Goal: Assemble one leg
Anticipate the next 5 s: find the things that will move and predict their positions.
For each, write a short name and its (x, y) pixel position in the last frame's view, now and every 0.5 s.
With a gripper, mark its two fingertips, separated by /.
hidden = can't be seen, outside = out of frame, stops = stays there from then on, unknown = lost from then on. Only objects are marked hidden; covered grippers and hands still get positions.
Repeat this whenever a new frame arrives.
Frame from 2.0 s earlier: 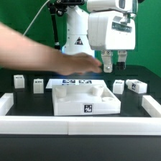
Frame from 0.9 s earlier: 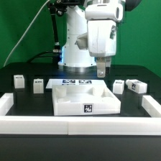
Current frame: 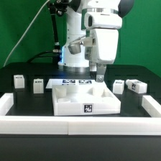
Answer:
white square tabletop: (85, 99) (85, 99) (85, 99) (85, 99) (85, 100) (85, 100) (86, 101) (98, 104) (108, 106) (118, 107) (120, 107)
gripper: (99, 81)/(93, 78) (99, 82)/(91, 78) (96, 85)/(90, 80) (90, 89)/(85, 83) (87, 96)/(83, 89) (84, 93)/(84, 92) (84, 93)/(84, 92) (94, 95)/(94, 95) (111, 100)/(111, 99) (117, 100)/(116, 100) (119, 103)/(114, 98)

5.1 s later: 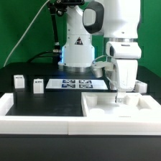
gripper: (119, 103)/(114, 97) (121, 96)/(116, 90) (126, 77)/(123, 74) (123, 77)/(130, 75) (133, 80)/(148, 78) (133, 81)/(150, 78) (131, 81)/(148, 80) (130, 82)/(147, 81) (132, 86)/(149, 85) (130, 88)/(147, 88) (134, 89)/(143, 89)

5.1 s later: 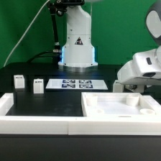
white table leg with tags: (135, 86) (134, 82) (131, 54) (134, 55) (138, 56) (142, 55) (143, 71) (143, 74) (149, 81) (151, 91) (149, 94)
gripper: (135, 89)/(142, 89) (134, 85)/(142, 85) (131, 55)/(140, 55) (135, 59)/(144, 59) (136, 48)/(145, 48) (140, 44)/(150, 44) (139, 62)/(150, 61) (139, 63)/(150, 63) (146, 73)/(158, 73) (148, 80)/(159, 80) (145, 86)/(157, 85)

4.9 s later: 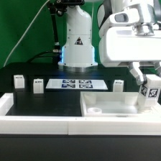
gripper: (146, 84)/(158, 83) (145, 86)/(156, 86) (138, 88)/outside (137, 88)/outside (137, 79)/outside (136, 82)/outside (138, 82)/outside (137, 88)/outside (144, 87)/(156, 86) (144, 87)/(156, 87) (143, 87)/(157, 88)

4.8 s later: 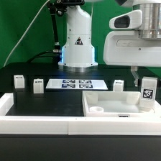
gripper: (143, 87)/(157, 88) (144, 86)/(156, 89) (137, 85)/outside (134, 85)/outside (138, 87)/outside (143, 87)/(157, 86) (143, 87)/(155, 87) (143, 88)/(156, 89) (143, 88)/(155, 89) (136, 88)/outside (136, 90)/outside

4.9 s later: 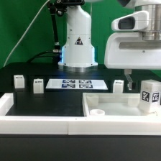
gripper: (136, 90)/outside (136, 91)/outside (143, 91)/(157, 90) (143, 91)/(158, 91) (146, 91)/(156, 92) (146, 90)/(157, 93) (139, 89)/outside (137, 91)/outside (138, 91)/(160, 92) (142, 92)/(156, 93) (144, 92)/(155, 95)

